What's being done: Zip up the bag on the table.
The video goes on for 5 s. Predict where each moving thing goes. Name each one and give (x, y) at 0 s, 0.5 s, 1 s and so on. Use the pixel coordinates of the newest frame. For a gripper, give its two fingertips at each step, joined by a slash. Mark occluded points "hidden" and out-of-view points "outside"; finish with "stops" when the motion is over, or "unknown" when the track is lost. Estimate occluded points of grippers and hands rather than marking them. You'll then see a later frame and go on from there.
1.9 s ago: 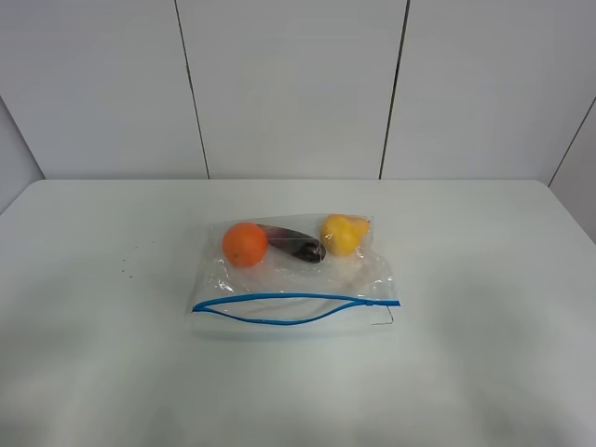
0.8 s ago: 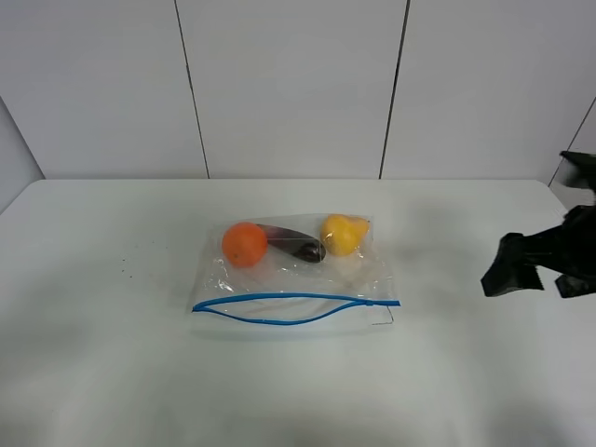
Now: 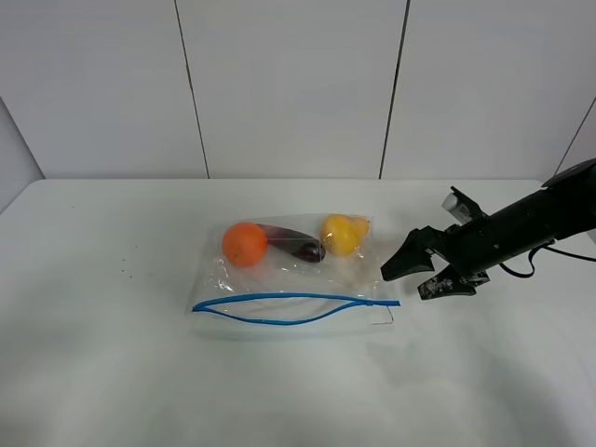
clear zip bag with blue zipper: (294, 270) (294, 270) (294, 270) (293, 269) (282, 254) (270, 233) (266, 226) stops
orange: (245, 244) (245, 244) (245, 244) (244, 243) (242, 234) (240, 222) stops
dark purple eggplant: (292, 243) (292, 243) (292, 243) (291, 242) (288, 240) (282, 238) stops
yellow pear: (343, 234) (343, 234) (343, 234) (343, 234) (342, 233) (338, 239) (336, 244) stops
left gripper: outside outside outside outside outside outside outside outside outside (76, 220)/(37, 186) (167, 221)/(139, 183)
right gripper: (384, 279)/(421, 298) (371, 279)/(400, 298) (366, 288)/(376, 296) (367, 289)/(370, 295) (357, 265)/(358, 270) (338, 239)/(340, 245) (331, 233)/(332, 239) stops

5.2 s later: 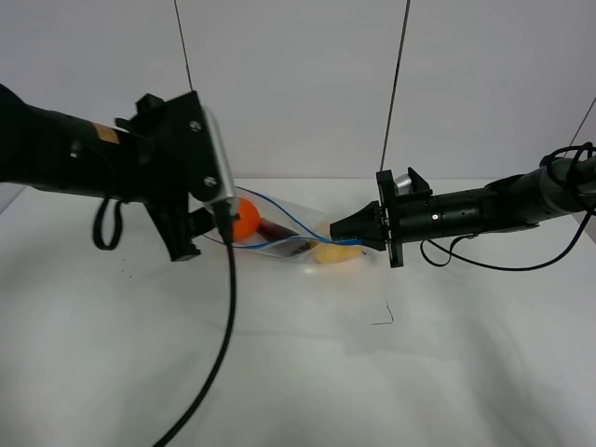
left gripper: (223, 222)/(203, 182) (313, 256)/(301, 210) (326, 257)/(319, 225) (326, 243)/(324, 237) (327, 241)/(326, 238) (332, 238)/(331, 235) (329, 237)/(328, 234) (300, 229)/(299, 226) (247, 214)/(247, 211) (200, 206)/(199, 203) (166, 200)/(165, 198)
right gripper: (331, 233)/(332, 239) (331, 233)/(332, 239) (331, 233)/(332, 239) (331, 233)/(332, 239) (331, 232)/(332, 238) (331, 229)/(332, 236) (330, 229)/(332, 235) (329, 225)/(330, 231) (329, 224)/(330, 230) stops

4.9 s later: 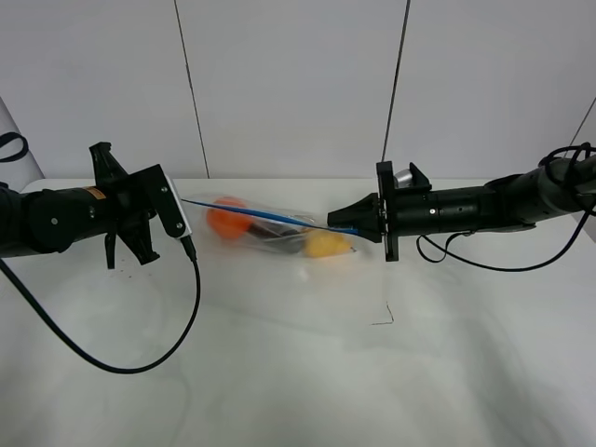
left gripper: (168, 200)/(167, 197) (159, 201)/(158, 198) (143, 210)/(135, 199) (122, 211)/(101, 186) (126, 210)/(97, 194) (130, 231)/(95, 226) (117, 239)/(69, 242) (73, 280)/(12, 282) (34, 347)/(0, 349) outside outside

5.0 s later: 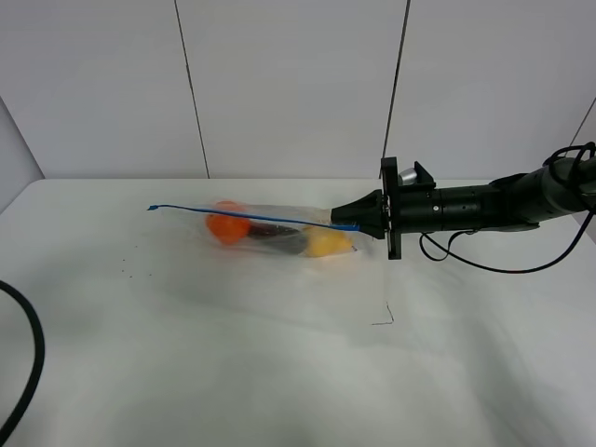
clear zip bag with blue zipper: (264, 228) (264, 228) (263, 230) (263, 236) (267, 258) (270, 274) stops
orange: (227, 223) (227, 223) (227, 224) (226, 228) (223, 237) (222, 245) stops
dark purple eggplant: (275, 237) (275, 237) (274, 237) (274, 240) (272, 246) stops
yellow pear: (327, 237) (327, 237) (327, 238) (326, 241) (329, 248) stops
right gripper: (331, 218)/(332, 223) (331, 218)/(332, 223) (330, 217)/(333, 228) (329, 215)/(338, 242) (346, 221)/(380, 250) (415, 199)/(467, 197) (436, 199)/(491, 197) (502, 290)/(578, 282) (568, 386)/(594, 391) outside outside

